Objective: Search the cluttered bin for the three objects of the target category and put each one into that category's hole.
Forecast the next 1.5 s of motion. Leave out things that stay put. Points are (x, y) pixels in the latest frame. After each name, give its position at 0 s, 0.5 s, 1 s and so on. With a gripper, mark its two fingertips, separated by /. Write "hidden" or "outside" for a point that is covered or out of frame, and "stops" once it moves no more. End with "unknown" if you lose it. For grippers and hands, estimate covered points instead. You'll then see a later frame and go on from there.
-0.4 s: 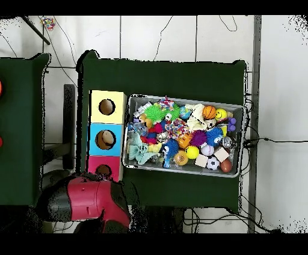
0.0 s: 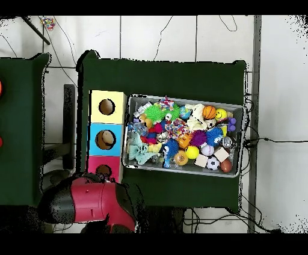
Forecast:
robot gripper: (102, 184)/(113, 184) (102, 185)/(114, 185) (97, 189)/(108, 189) (98, 188)/(109, 188)

